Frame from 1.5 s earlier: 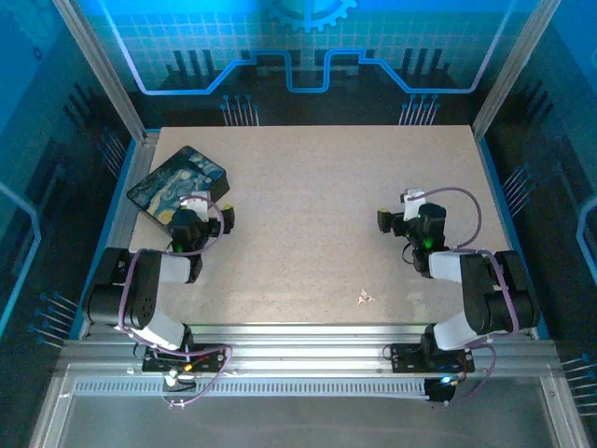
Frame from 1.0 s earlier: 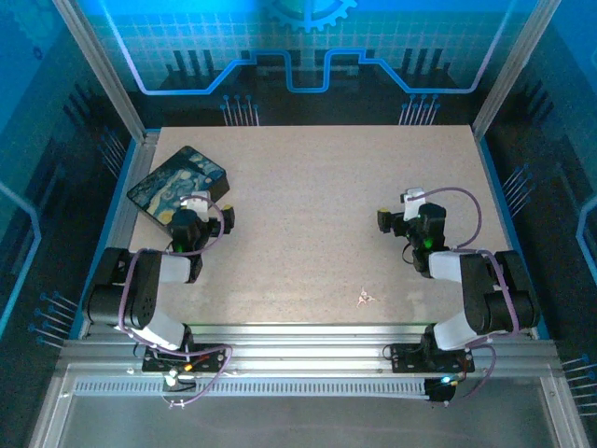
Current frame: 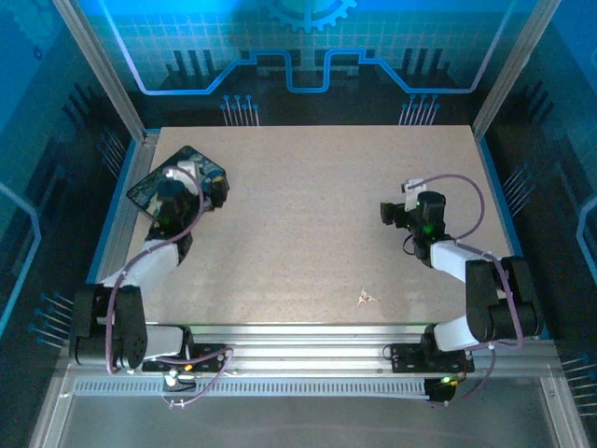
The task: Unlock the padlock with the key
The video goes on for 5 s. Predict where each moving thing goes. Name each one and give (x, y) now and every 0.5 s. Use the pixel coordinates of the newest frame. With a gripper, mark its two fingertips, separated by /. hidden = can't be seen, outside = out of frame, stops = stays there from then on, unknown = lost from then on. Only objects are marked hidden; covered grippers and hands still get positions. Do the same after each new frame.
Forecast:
Starry Night tin box: (179, 189) (188, 190) (197, 191) (268, 195) (286, 202) (286, 202) (286, 202) (286, 202) (289, 201) (300, 201) (310, 203)
robot's left gripper: (187, 181)/(218, 180) (173, 180)/(205, 172) (199, 188)/(225, 184) (278, 191)/(301, 197) (262, 187)/(291, 186) (241, 226)/(268, 215) (253, 223)/(279, 214) (234, 198)/(263, 192) (246, 202)/(274, 199) (273, 228)/(301, 227) (310, 241)/(336, 239)
robot's right gripper: (387, 203)/(417, 199) (363, 203)/(394, 194) (355, 221)/(386, 214) (355, 225)/(386, 219) (343, 217)/(372, 211) (328, 174)/(352, 172) (308, 173)/(330, 171) (312, 174)/(336, 172) (303, 191)/(326, 191) (298, 186)/(321, 186) (293, 185)/(313, 186)

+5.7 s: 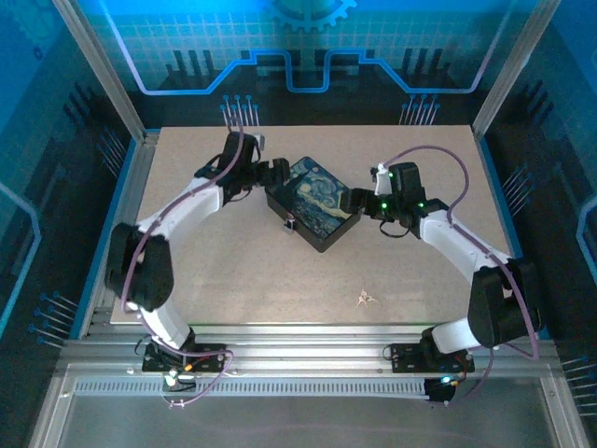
small metal padlock: (289, 226) (289, 226) (302, 232) (315, 239) stops
robot's left gripper: (256, 174)/(284, 170) (269, 174)/(295, 171) (264, 204)/(287, 198) (269, 228)/(293, 220) (247, 223)/(277, 218) (212, 221)/(245, 214) (244, 259)/(276, 258) (249, 263)/(282, 263) (250, 264)/(283, 264) (248, 267)/(281, 268) (248, 267)/(280, 269)
robot's right gripper: (342, 201)/(364, 205) (340, 213)/(361, 219) (330, 197)/(350, 203) (318, 178)/(338, 184) (333, 176)/(354, 180) (364, 257)/(379, 260) (364, 288)/(373, 289) (362, 295)/(371, 296) (359, 289)/(368, 290) (357, 282)/(368, 282) (356, 283)/(365, 283)

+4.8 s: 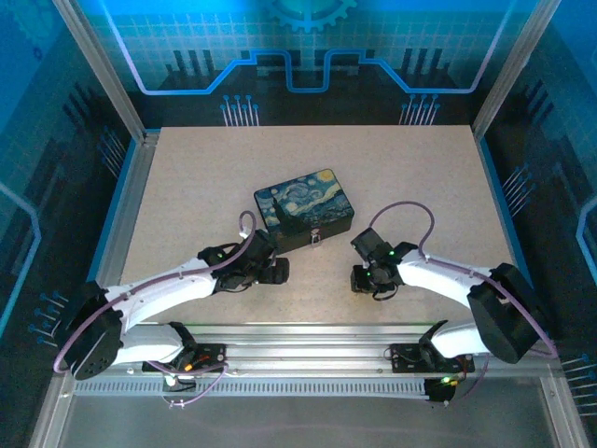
small keys on a ring: (359, 291) (356, 288) (353, 285) (353, 283) (358, 286) (361, 291) (362, 292) (363, 292) (359, 290) (348, 283) (336, 277)
robot's left gripper: (248, 267)/(281, 269) (248, 268)/(281, 269) (272, 270)/(303, 273) (311, 269)/(334, 269) (309, 268)/(333, 266) (296, 261)/(321, 260) (294, 262)/(319, 261) (293, 262)/(318, 262) (292, 263)/(317, 263) (293, 264)/(318, 264) (316, 261)/(328, 261)
robot's right gripper: (358, 285)/(368, 285) (355, 279)/(358, 279) (356, 282)/(356, 282) (354, 275)/(354, 275) (360, 278)/(361, 278) (361, 283)/(374, 285) (360, 286)/(372, 286) (360, 285)/(370, 284) (355, 279)/(359, 279) (349, 273)/(349, 273) (339, 275)/(339, 275)

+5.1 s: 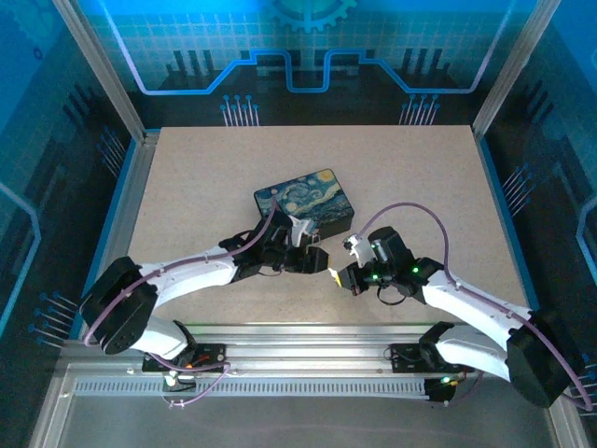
small keys on a ring: (334, 275) (329, 276) (326, 276) (324, 277) (323, 279) (322, 281) (320, 276) (317, 259) (314, 247) stops
robot's left gripper: (318, 263)/(329, 263) (322, 264)/(330, 265) (319, 269)/(326, 269) (320, 269)/(326, 270) (320, 270)/(324, 272) (320, 274)/(320, 274) (316, 274)/(317, 274) (310, 252)/(311, 252) (311, 241)/(311, 241) stops
robot's right gripper: (338, 277)/(338, 277) (331, 275)/(331, 275) (330, 272)/(330, 272) (327, 275)/(327, 275) (326, 276)/(326, 276) (325, 279)/(326, 279) (328, 270)/(335, 266) (322, 250)/(327, 249) (317, 239)/(320, 240) stops

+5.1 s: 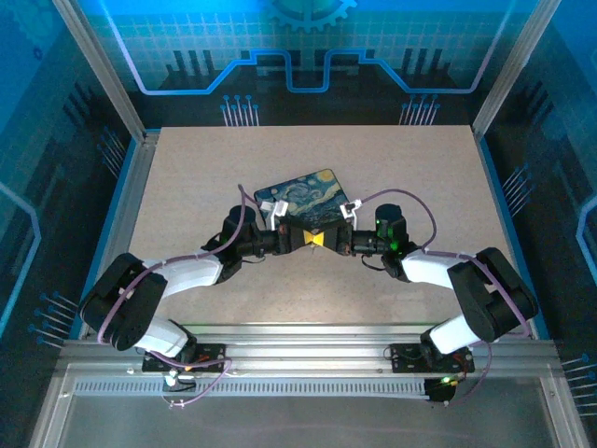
Starry Night tin box: (304, 211) (304, 211) (304, 211) (304, 211) (304, 211) (304, 209) (305, 209) (305, 212) (302, 228) (308, 230) (310, 228)
small metal padlock: (315, 240) (315, 240) (315, 240) hidden hidden hidden hidden hidden (301, 228) (311, 223) (314, 221)
small keys on a ring: (312, 244) (314, 248) (326, 250) (351, 243) (367, 238) (371, 236) (372, 238) stops
robot's left gripper: (311, 237)/(311, 237) (304, 241)/(308, 240) (296, 239)/(308, 239) (306, 246)/(326, 245) (304, 244)/(324, 241) (304, 246)/(318, 243) (304, 243)/(312, 242) (301, 233)/(310, 233) (294, 226)/(303, 226) (301, 222)/(308, 221) (306, 210)/(324, 209)
robot's right gripper: (315, 239)/(316, 240) (319, 245)/(319, 245) (331, 248)/(331, 248) (358, 240)/(359, 240) (372, 236)/(372, 236) (375, 234)/(375, 234) (375, 237)/(375, 237) stops

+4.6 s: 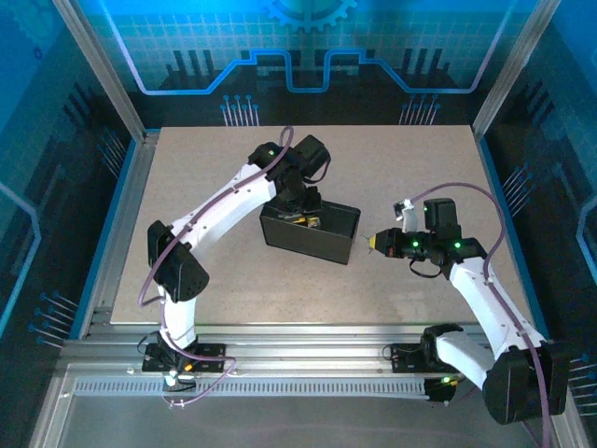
small metal padlock: (313, 222) (314, 221) (315, 219) (316, 218) (317, 218) (321, 218) (325, 218) (330, 212) stops
small keys on a ring: (368, 243) (369, 241) (369, 240) (369, 239) (368, 238) (371, 238) (373, 237) (358, 219) (355, 212) stops
robot's left gripper: (304, 219)/(312, 218) (307, 205)/(326, 208) (298, 186)/(300, 210) (319, 200)/(308, 222) (325, 207)/(313, 223) (325, 212)/(316, 224) (328, 214)/(323, 222) (332, 208)/(329, 215) (336, 201)/(333, 210) (339, 198)/(333, 216) (337, 208)/(334, 218)
robot's right gripper: (372, 241)/(372, 241) (375, 242)/(375, 242) (375, 242)/(375, 242) (373, 236)/(373, 236) (372, 236)/(373, 236) (375, 236)/(375, 236) (376, 235)/(377, 235) (364, 207)/(364, 207) (356, 213)/(356, 213) (362, 212)/(362, 212) (362, 212)/(362, 212)

